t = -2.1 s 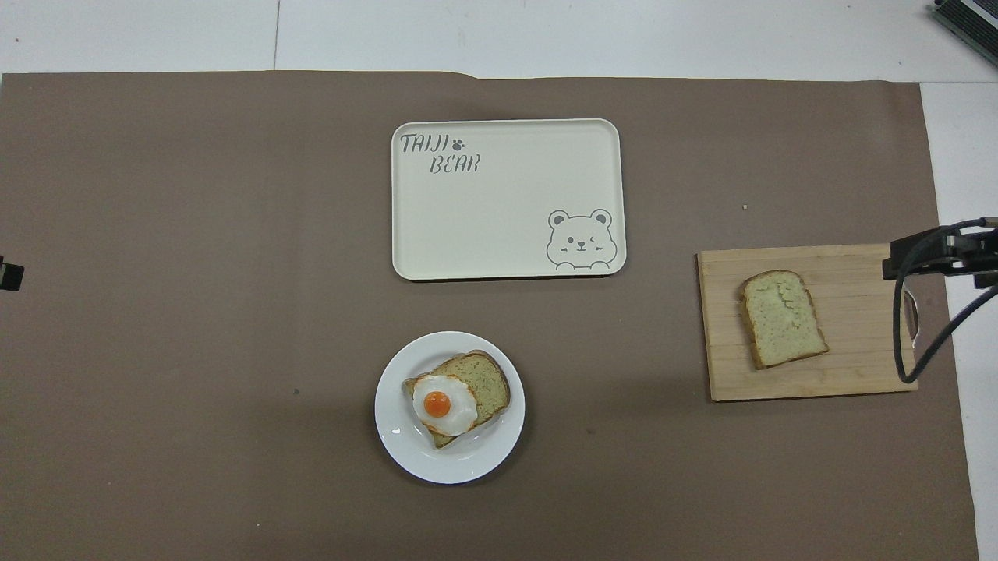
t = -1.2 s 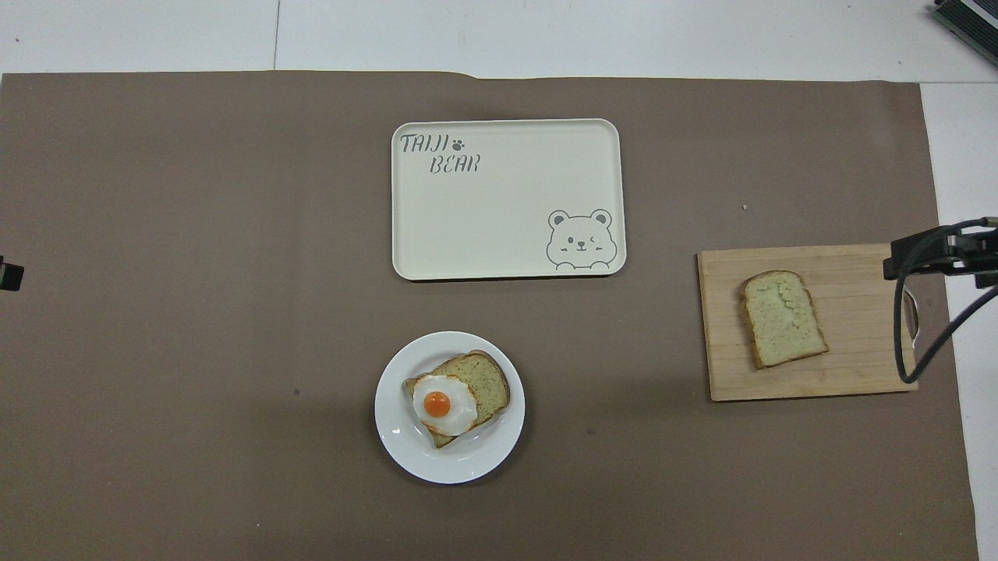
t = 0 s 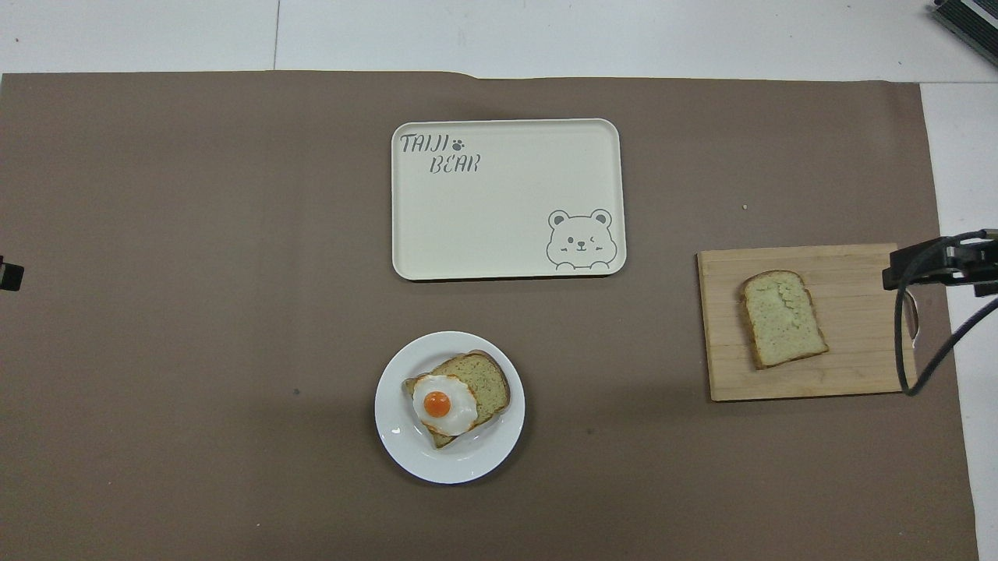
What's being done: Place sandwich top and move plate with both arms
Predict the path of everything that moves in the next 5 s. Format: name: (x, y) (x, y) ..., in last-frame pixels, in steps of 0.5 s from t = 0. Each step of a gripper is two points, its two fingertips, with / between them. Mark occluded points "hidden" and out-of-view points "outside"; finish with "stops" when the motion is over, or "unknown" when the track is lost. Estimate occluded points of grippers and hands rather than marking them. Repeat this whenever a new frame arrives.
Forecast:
plain bread slice: (783, 318) (783, 318) (783, 318) (783, 318) (783, 318) (783, 318) (783, 318) (783, 318) (782, 318) (781, 313) (790, 287)
robot's right gripper: (977, 286)/(891, 279) (975, 291)/(889, 284) (970, 293)/(887, 290) (951, 296)/(874, 296) (919, 293)/(854, 301) (883, 303)/(825, 313) (845, 314)/(807, 321) (830, 322)/(802, 327) (811, 324)/(805, 325) (812, 323)/(808, 323) (831, 297)/(828, 297)

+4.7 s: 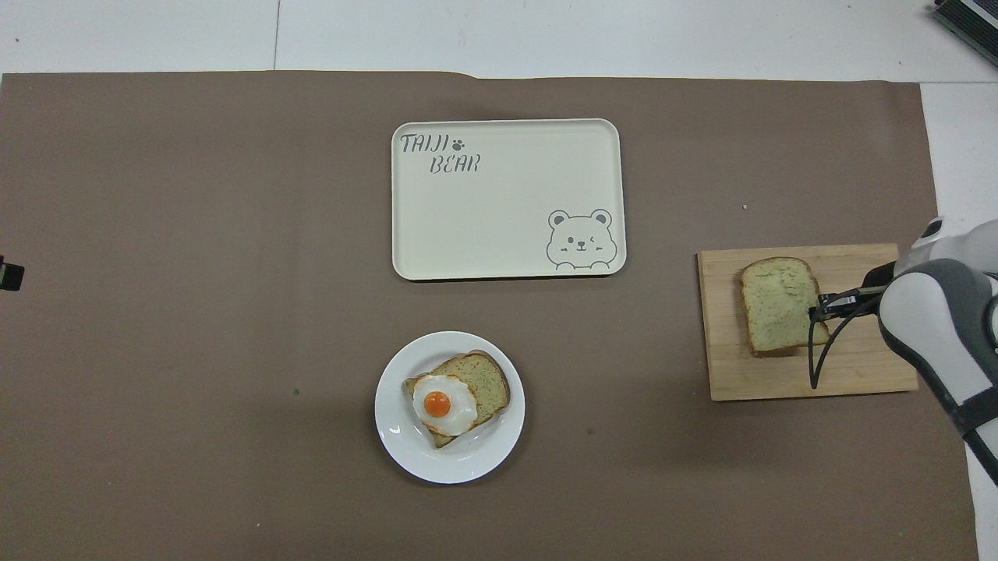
plain bread slice: (781, 304) (797, 274) (787, 267) (748, 264) (675, 281) (593, 306) (520, 329) (474, 363) (450, 397) stops
robot's left gripper: (9, 278)/outside (13, 279)/outside (13, 280)/outside (13, 280)/outside (13, 280)/outside (11, 280)/outside (14, 280)/outside (19, 282)/outside (21, 284)/outside (49, 292)/outside (124, 322)/(59, 313)
robot's right gripper: (816, 313)/(813, 314) (832, 286)/(829, 286) (822, 280)/(819, 280) (791, 278)/(788, 278) (712, 286)/(709, 287) (621, 310)/(618, 311) (556, 339)/(553, 339) (501, 376)/(498, 377) (481, 411)/(477, 412) (516, 372)/(476, 373) (600, 311)/(545, 314)

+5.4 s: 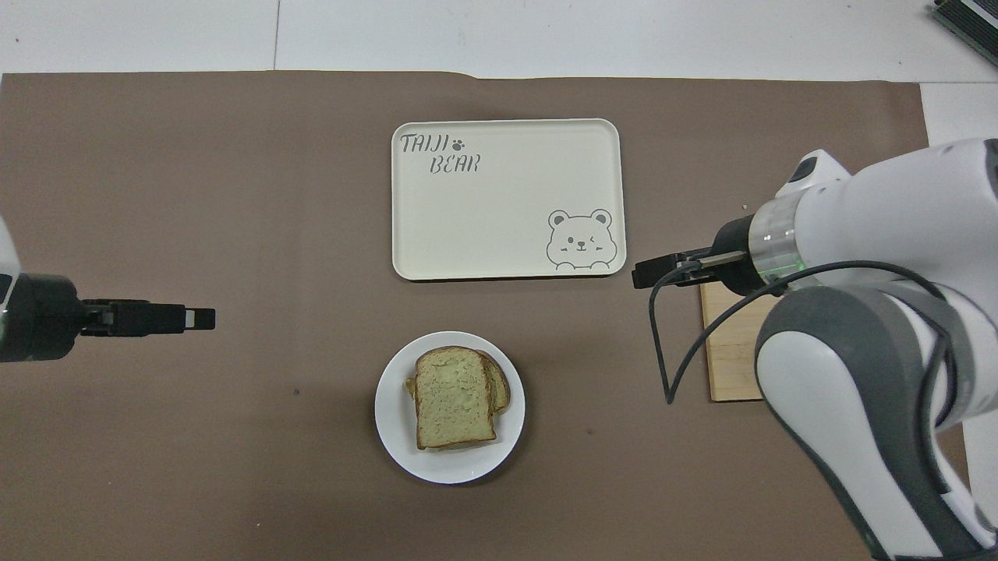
plain bread slice: (454, 397) (454, 397) (454, 397) (454, 397) (454, 397) (454, 397) (454, 397) (456, 379) (453, 302) (471, 233) (493, 188)
round white plate: (449, 407) (449, 407) (449, 407) (449, 407) (449, 407) (449, 407) (450, 406) (452, 386) (454, 308) (471, 240) (490, 196)
darker bread slice: (458, 397) (458, 397) (458, 397) (458, 397) (458, 397) (458, 397) (459, 396) (461, 375) (461, 297) (475, 230) (492, 187)
robot's left gripper: (208, 317)/(161, 317) (276, 342)/(245, 338) (323, 370)/(300, 365) (355, 384)/(335, 382) (375, 392)/(359, 391) (388, 404)/(375, 402) (397, 415)/(390, 413) (399, 401)/(398, 401) (399, 327)/(398, 327) (418, 264)/(417, 264) (449, 227)/(448, 228)
robot's right gripper: (697, 271)/(636, 278) (860, 256)/(784, 263) (951, 276)/(867, 276) stops

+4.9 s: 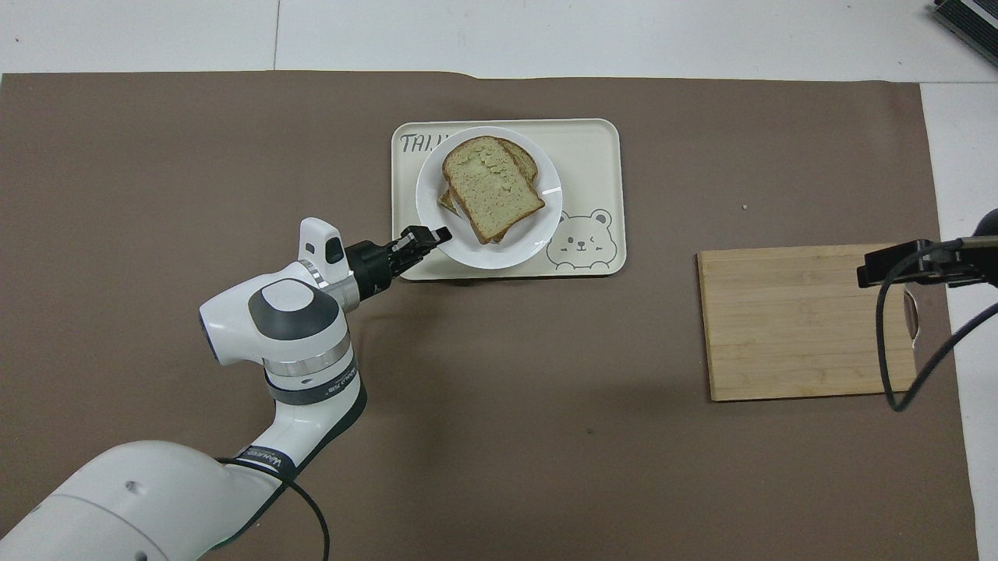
robot's left gripper: (447, 230)/(446, 231) (455, 217)/(450, 222) (458, 213)/(433, 226) (422, 186)/(385, 198) (387, 169)/(350, 178) (333, 163)/(282, 164) (173, 170)/(95, 154) (121, 185)/(36, 170) (72, 225)/outside (47, 259)/outside (42, 284)/outside

